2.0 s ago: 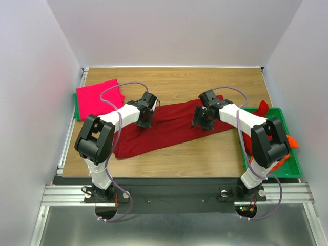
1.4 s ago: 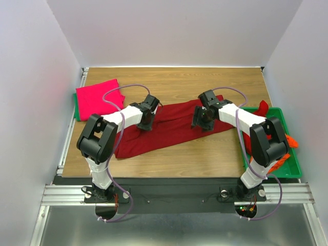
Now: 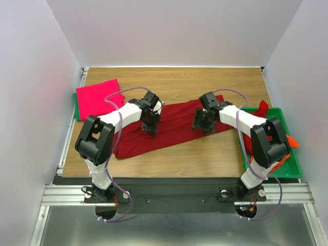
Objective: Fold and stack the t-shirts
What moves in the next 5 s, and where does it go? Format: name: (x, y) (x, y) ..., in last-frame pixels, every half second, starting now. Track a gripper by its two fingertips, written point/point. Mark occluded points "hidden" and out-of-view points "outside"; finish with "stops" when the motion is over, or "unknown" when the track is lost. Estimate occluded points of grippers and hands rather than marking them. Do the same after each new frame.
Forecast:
dark red t-shirt: (170, 127) (170, 127) (170, 127) (170, 127) (170, 127) (172, 128) (180, 131) (188, 132) (185, 129) stops
robot's left gripper: (156, 135)/(156, 135) (153, 127)/(167, 130) (137, 119)/(152, 119) (131, 130)/(147, 130) (130, 129)/(146, 129) (131, 126)/(147, 126) (149, 114)/(164, 116) (162, 101)/(176, 104) (158, 95)/(173, 98) (144, 105)/(159, 104) (150, 106)/(165, 104)
robot's right gripper: (193, 130)/(203, 133) (193, 128)/(204, 131) (198, 110)/(209, 113) (204, 104)/(215, 107) (205, 110)/(215, 112) (205, 119)/(214, 122) (201, 133)/(211, 136) (200, 148)/(211, 151) (197, 133)/(208, 137) (187, 118)/(199, 118) (188, 122)/(199, 122)

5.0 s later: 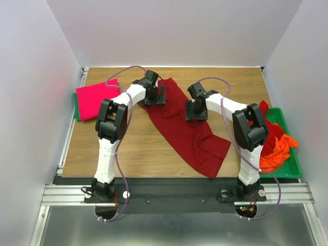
dark red t-shirt: (185, 128) (186, 127) (186, 127) (186, 127) (186, 127) (183, 126) (182, 126) (182, 125) (182, 125) (181, 123) (179, 118)
robot's left gripper: (149, 107)/(164, 105) (159, 94)/(172, 91) (156, 98)/(170, 96) (160, 106)/(174, 103) (160, 105)/(175, 102) (162, 99)/(176, 95) (162, 90)/(176, 86) (164, 93)/(178, 90) (168, 106)/(182, 103) (167, 105)/(181, 102) (167, 97)/(180, 94)
robot's right gripper: (188, 121)/(199, 121) (184, 121)/(195, 122) (179, 113)/(190, 114) (188, 126)/(199, 125) (188, 128)/(198, 127) (184, 129)/(194, 130) (184, 125)/(195, 126) (184, 118)/(195, 118) (183, 121)/(193, 121) (181, 118)/(191, 119) (180, 112)/(190, 113)

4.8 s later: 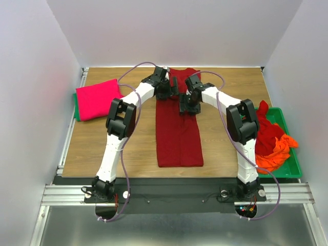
robot's left gripper: (166, 98)/(180, 95) (167, 96)/(180, 93) (164, 85)/(178, 83) (151, 106)/(168, 106) (156, 148)/(173, 146) (153, 155)/(170, 151) (152, 155)/(169, 152) (153, 157)/(168, 155) (153, 161)/(164, 159) (154, 161)/(163, 160) (155, 163)/(161, 162)
robot's right gripper: (179, 114)/(189, 115) (181, 109)/(191, 111) (186, 115)/(199, 117) (193, 121)/(206, 123) (199, 156)/(210, 160) (198, 160)/(207, 164) (195, 163)/(204, 165) (198, 164)/(201, 164) stops

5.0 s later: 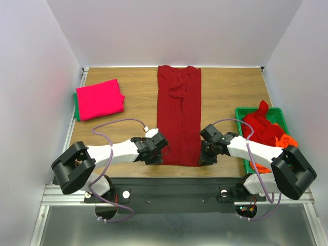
dark red t-shirt: (179, 116) (179, 116) (179, 111) (179, 106) (179, 101) (179, 97) stops
robot's left gripper: (155, 163)/(161, 162) (160, 162)/(160, 162) (164, 154)/(164, 154) (162, 132)/(162, 132) (164, 113)/(164, 113) (165, 102)/(165, 102) (164, 99)/(164, 99) (156, 92)/(170, 88) (151, 116)/(165, 112) (158, 116)/(172, 113) (157, 120)/(171, 117)
robot's right gripper: (198, 164)/(201, 164) (199, 163)/(199, 163) (197, 152)/(197, 152) (193, 133)/(193, 133) (197, 113)/(197, 113) (198, 101)/(198, 101) (198, 99)/(198, 99) (194, 87)/(207, 89) (201, 113)/(210, 115) (200, 119)/(207, 120) (197, 120)/(202, 120)

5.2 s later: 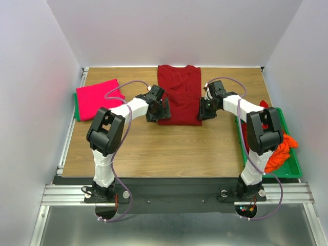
dark red t-shirt: (179, 96) (179, 96) (180, 97) (183, 100) stops
robot's left gripper: (156, 121)/(170, 119) (156, 122)/(170, 119) (156, 122)/(169, 119) (157, 122)/(169, 120) (160, 130)/(171, 128) (161, 130)/(171, 128) (161, 131)/(172, 129) (161, 131)/(172, 129) (159, 131)/(171, 129) (160, 131)/(167, 129) (164, 130)/(165, 130)
robot's right gripper: (196, 119)/(201, 119) (195, 121)/(199, 121) (198, 123)/(198, 123) (202, 126)/(202, 126) (202, 125)/(208, 127) (202, 129)/(210, 130) (203, 130)/(209, 132) (203, 132)/(205, 132) stops

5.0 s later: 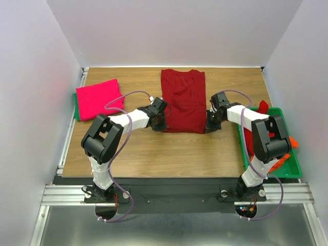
dark red t-shirt: (183, 101) (184, 106) (183, 119) (181, 129) (180, 129) (180, 128) (180, 127) (180, 126) (180, 125) (180, 122) (180, 121)
robot's left gripper: (164, 130)/(165, 130) (164, 133)/(165, 133) (165, 145)/(165, 145) (166, 154)/(166, 154) (165, 148)/(165, 148) (160, 135)/(161, 135) (158, 130)/(158, 130) (156, 120)/(156, 120) (155, 119)/(156, 119) (151, 112)/(162, 109) (146, 93)/(161, 88)
robot's right gripper: (204, 132)/(204, 132) (206, 135)/(206, 135) (207, 147)/(207, 147) (210, 147)/(210, 147) (211, 133)/(211, 133) (205, 119)/(205, 119) (201, 113)/(201, 113) (199, 105)/(199, 105) (197, 106)/(197, 106) (193, 98)/(200, 99) (192, 87)/(206, 88)

